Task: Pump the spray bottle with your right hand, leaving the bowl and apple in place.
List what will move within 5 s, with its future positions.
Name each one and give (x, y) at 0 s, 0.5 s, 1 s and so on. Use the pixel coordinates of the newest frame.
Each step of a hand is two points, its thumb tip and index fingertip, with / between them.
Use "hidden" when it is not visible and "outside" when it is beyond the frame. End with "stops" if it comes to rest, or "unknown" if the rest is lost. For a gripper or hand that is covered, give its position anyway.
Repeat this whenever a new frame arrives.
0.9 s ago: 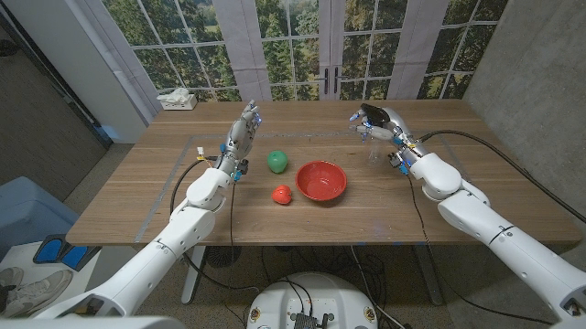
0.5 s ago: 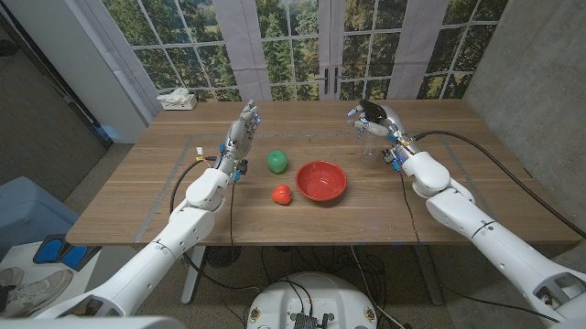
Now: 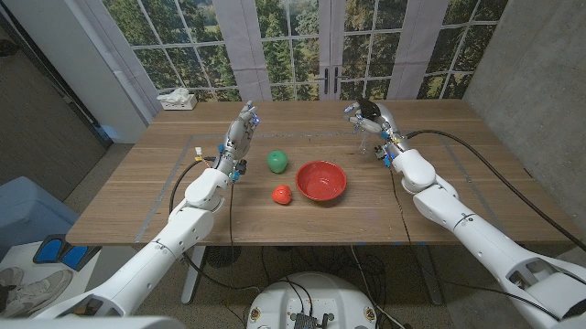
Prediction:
right robot hand: (345, 119)/(345, 111) (345, 116)/(344, 110) (346, 115)/(344, 110) (349, 116)/(346, 111) (352, 118)/(349, 111) (354, 118)/(353, 111) (359, 116)/(358, 111) (361, 110)/(366, 106) (366, 110)/(370, 103) (374, 114)/(375, 103) (379, 119)/(382, 106)

